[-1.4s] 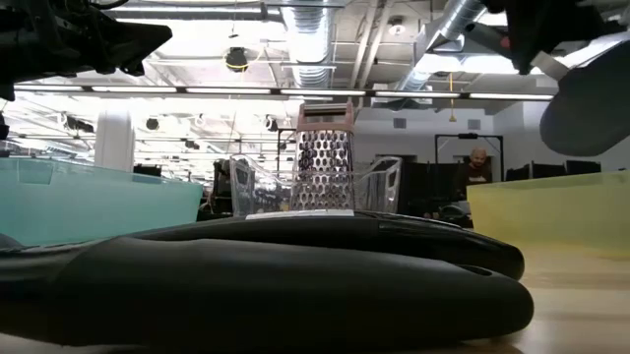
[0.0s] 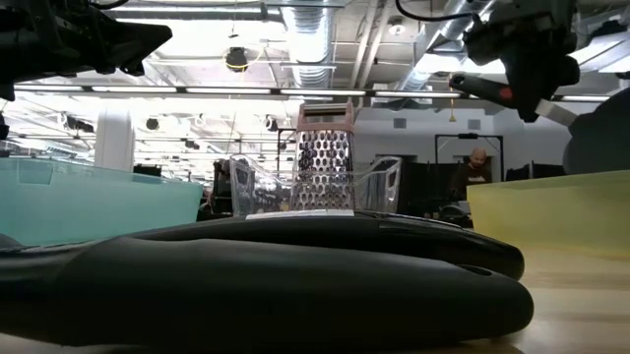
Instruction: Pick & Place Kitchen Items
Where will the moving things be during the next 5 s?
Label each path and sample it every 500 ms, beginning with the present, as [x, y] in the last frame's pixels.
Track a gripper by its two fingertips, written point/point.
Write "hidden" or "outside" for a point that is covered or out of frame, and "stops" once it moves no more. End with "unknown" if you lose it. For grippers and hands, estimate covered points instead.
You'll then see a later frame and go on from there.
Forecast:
black spatula with red accent: [569, 122] [570, 138] [571, 154] [572, 164] [574, 169] [576, 177] [576, 190] [575, 201] stops
robot's right gripper: [524, 119]/[526, 121] [530, 139]/[532, 141] [546, 160]/[547, 162] [529, 160]/[530, 162] [529, 160]/[530, 162] [553, 184]/[554, 186] [541, 186]/[543, 188] [533, 166]/[545, 176] outside/[446, 16] outside [412, 48]/[390, 78]

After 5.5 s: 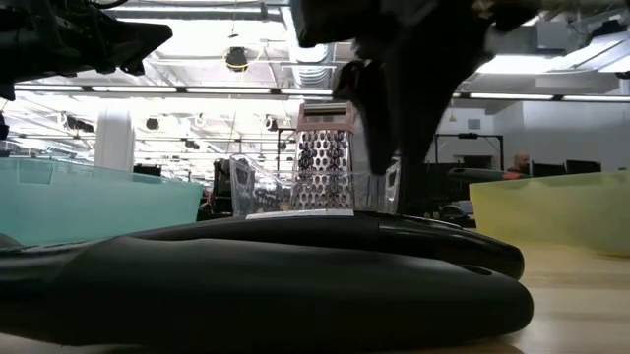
thin wooden utensil: hidden hidden hidden hidden [389, 205] [379, 133] [373, 24] hidden hidden hidden [311, 105]
robot's right gripper: [408, 175]/[376, 175] [393, 247]/[371, 235] [411, 287]/[395, 277] [393, 280]/[391, 278] [374, 231]/[374, 231] [358, 130]/[357, 130] [357, 20]/[357, 22] outside outside outside [316, 34]/[317, 35]

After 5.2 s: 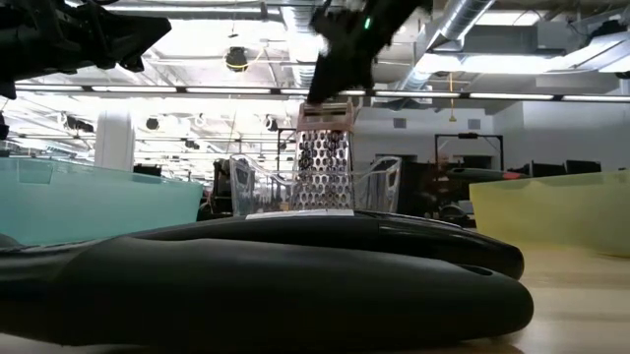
thin wooden utensil: [311, 105] [320, 169] [320, 175] [320, 182] hidden hidden hidden hidden hidden hidden hidden
robot's right gripper: [309, 104]/[310, 105] [320, 171]/[321, 171] [320, 175]/[322, 175] [319, 175]/[322, 175] [346, 131]/[350, 133] [422, 115]/[413, 117] [444, 192]/[432, 189] [430, 204]/[418, 200] [422, 223]/[411, 217] [399, 163]/[394, 163] [419, 167]/[422, 167]

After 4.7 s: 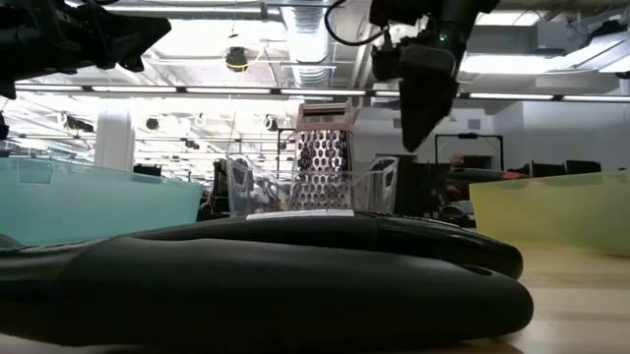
clear plastic bin: [312, 199] [312, 199] [312, 199] [306, 199] [302, 199] [299, 199] stops
robot's right gripper: [405, 148]/[408, 150] [438, 202]/[437, 197] [441, 241]/[435, 233] [423, 242]/[422, 241] [413, 237]/[413, 237] [396, 209]/[396, 209] [441, 210]/[438, 209] [440, 244]/[425, 238] [430, 245]/[429, 245] [408, 233]/[408, 233] [389, 194]/[389, 194]

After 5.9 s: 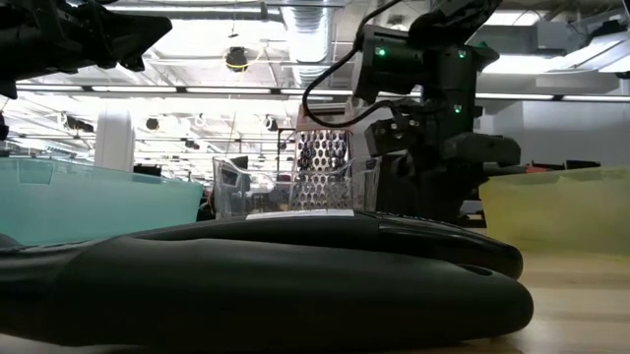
thin wooden utensil: hidden hidden [372, 79] [362, 35] hidden hidden [293, 125] [299, 143] [310, 167] [313, 177] hidden
robot's right gripper: [434, 246]/[426, 243] [428, 242]/[428, 242] [412, 161]/[412, 161] outside outside outside [317, 86]/[317, 86] [333, 154]/[333, 154] [355, 171]/[355, 171] [364, 174]/[365, 174] [363, 197]/[364, 197]

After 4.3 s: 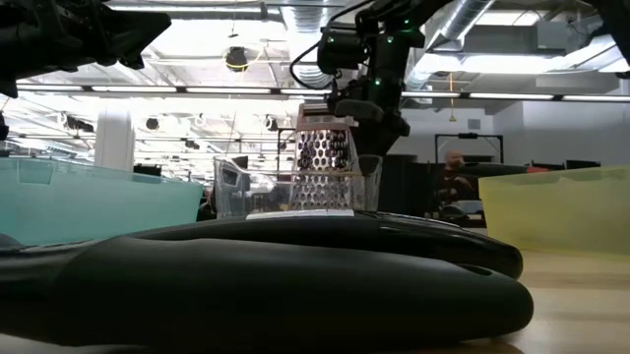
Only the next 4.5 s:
clear plastic bin: [297, 199] [302, 199] [309, 199] stops
robot's right gripper: [366, 174]/[366, 174] [365, 193]/[365, 193] [361, 196]/[365, 195] [353, 93]/[356, 99] [392, 100]/[374, 104] [411, 200]/[376, 194] [423, 240]/[390, 232] [427, 269]/[419, 265] [374, 242]/[372, 241] [304, 82]/[304, 82]

